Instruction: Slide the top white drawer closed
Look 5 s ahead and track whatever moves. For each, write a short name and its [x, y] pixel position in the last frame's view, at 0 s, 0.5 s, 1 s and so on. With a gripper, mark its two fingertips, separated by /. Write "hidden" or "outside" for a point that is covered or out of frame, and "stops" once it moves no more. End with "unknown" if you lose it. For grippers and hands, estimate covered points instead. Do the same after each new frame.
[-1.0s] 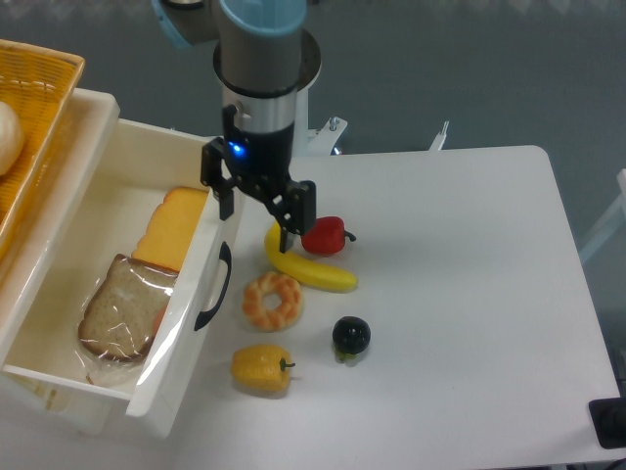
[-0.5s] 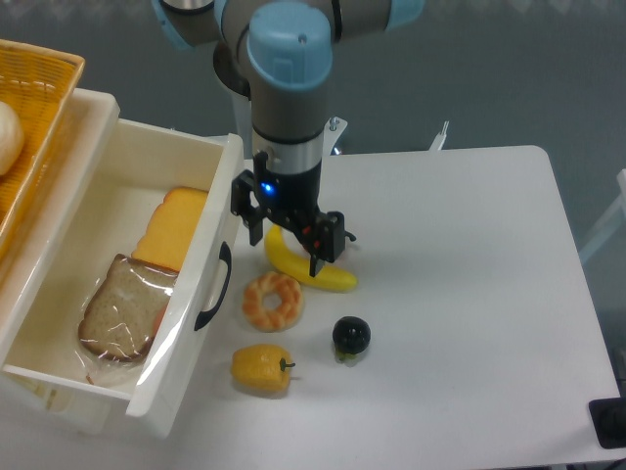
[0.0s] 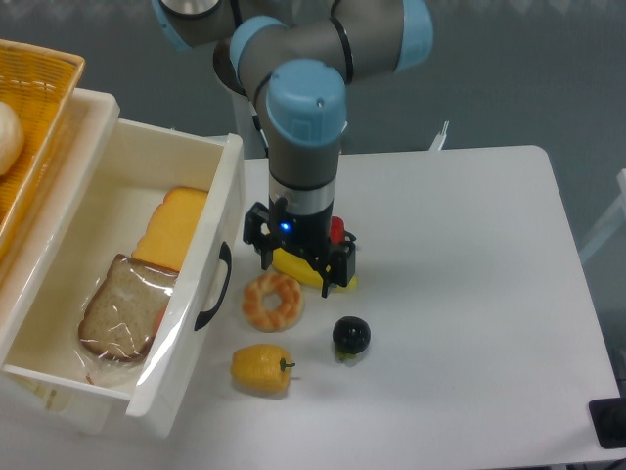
white drawer with black handle: [127, 274] [127, 274] [127, 274] [127, 274] [126, 274] [125, 273] [123, 272] [112, 269] [98, 265] [75, 260] [59, 255]
bread slice in plastic wrap: [125, 309] [125, 309] [125, 309] [125, 309] [125, 309] [124, 308] [122, 307] [108, 305] [90, 301] [60, 294] hidden
orange toast slice: [174, 230] [174, 230] [174, 230] [174, 230] [174, 230] [173, 229] [170, 228] [158, 226] [140, 222] [109, 216] hidden
gripper: [322, 292]/[267, 266] [331, 296]/[274, 279] [333, 306]/[277, 291] [315, 322]/[261, 309] [309, 322]/[255, 310] [292, 322]/[238, 307] [292, 322]/[237, 307] [277, 323]/[222, 306] [260, 321]/[205, 302] [227, 322]/[173, 298] [202, 322]/[149, 296]

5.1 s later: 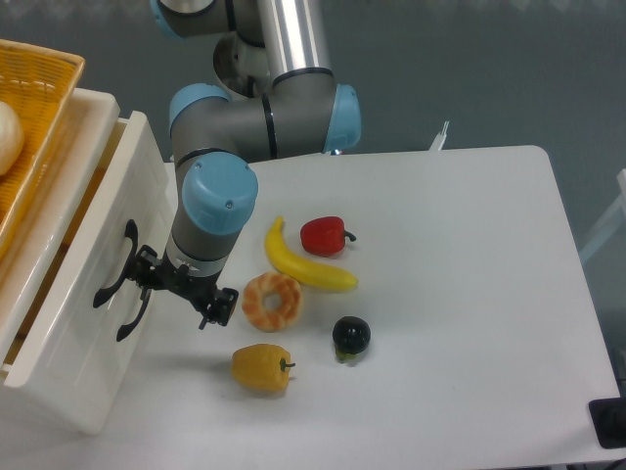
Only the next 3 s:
gripper: [200, 322]/[147, 295] [192, 321]/[139, 293] [189, 321]/[137, 292] [198, 328]/[147, 296] [278, 336]/[227, 300] [408, 296]/[360, 256] [464, 250]/[421, 211]

